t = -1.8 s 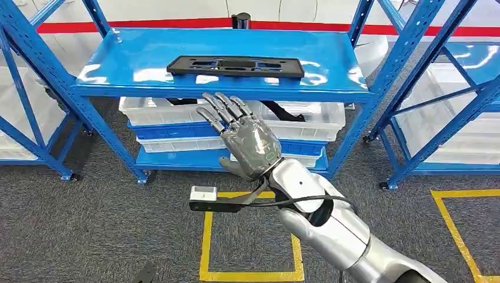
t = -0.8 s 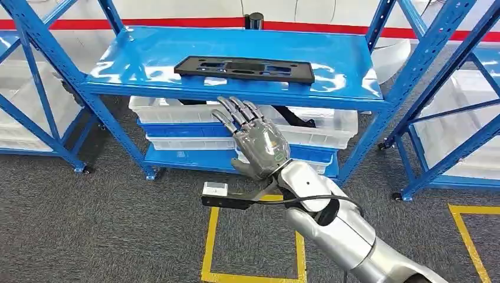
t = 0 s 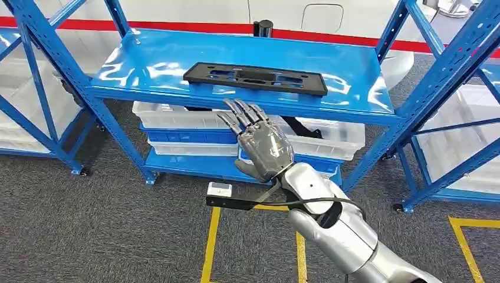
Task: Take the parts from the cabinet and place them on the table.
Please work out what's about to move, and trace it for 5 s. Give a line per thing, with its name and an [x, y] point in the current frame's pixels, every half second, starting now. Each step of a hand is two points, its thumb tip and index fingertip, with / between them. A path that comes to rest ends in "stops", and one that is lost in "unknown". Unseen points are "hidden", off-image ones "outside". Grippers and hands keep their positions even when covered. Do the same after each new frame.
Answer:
black license plate bracket: [255, 79] [257, 82] [259, 86] [261, 99] [263, 111] [262, 124] [266, 129] stops
right robot hand: [236, 162]/[218, 114] [236, 159]/[218, 109] [236, 156]/[219, 105] [239, 152]/[223, 102] [241, 149]/[227, 98] [251, 149]/[240, 100] [267, 159]/[258, 110] [275, 164]/[268, 114] [274, 168]/[267, 118] [270, 174]/[263, 124] [268, 167]/[262, 121]

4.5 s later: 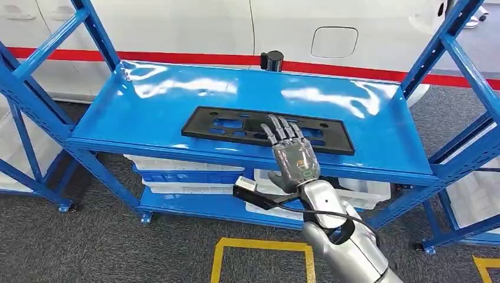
right robot hand: [270, 174]/[263, 124] [268, 167]/[262, 121] [266, 160]/[261, 117] [264, 154]/[260, 114] [267, 152]/[264, 116] [275, 150]/[273, 121] [277, 150]/[272, 110] [274, 148]/[269, 108] [272, 145]/[267, 111] [272, 143]/[267, 118] [272, 137]/[267, 115]

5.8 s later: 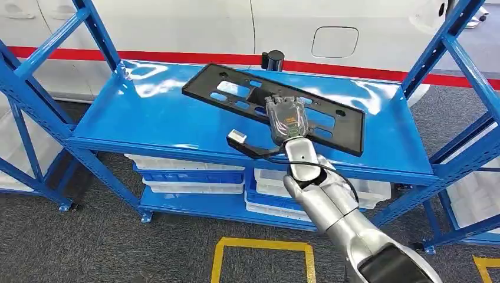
black license plate bracket: [275, 109] [258, 71] [270, 55] [287, 74] [299, 92] [294, 105] [285, 117] [266, 129] [238, 137] [224, 134] [219, 139]
right robot hand: [272, 125]/[266, 102] [265, 102]/[270, 75] [274, 85]/[285, 66] [285, 127]/[303, 100] [294, 151]/[313, 126] [291, 165]/[310, 138] [284, 177]/[304, 146] [274, 189]/[284, 156] [267, 187]/[273, 160] [257, 180]/[267, 153] [254, 182]/[261, 157]

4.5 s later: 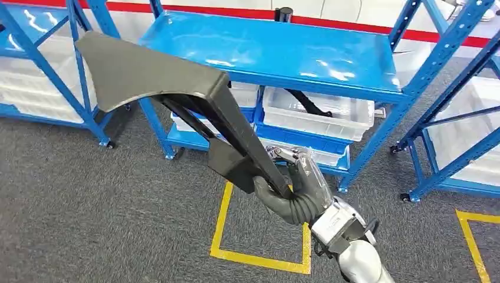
black license plate bracket: [224, 134] [219, 139] [220, 139] [223, 138] [217, 140] [189, 155] [163, 159] [160, 156] [173, 152] [185, 149] [190, 150]
right robot hand: [257, 180]/[267, 153] [254, 182]/[261, 157] [255, 183]/[261, 157] [256, 183]/[263, 157] [252, 185]/[258, 158] [228, 193]/[232, 165] [209, 196]/[212, 167] [209, 194]/[212, 166] [218, 192]/[222, 166] [227, 191]/[231, 166] [231, 192]/[236, 167]

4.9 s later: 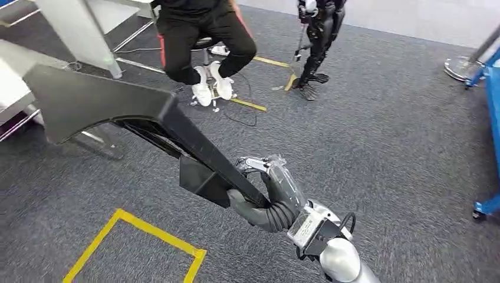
black license plate bracket: [190, 150] [188, 150] [184, 145] [185, 144] [187, 143] [188, 142] [192, 139] [195, 139] [194, 139] [195, 141] [197, 144]

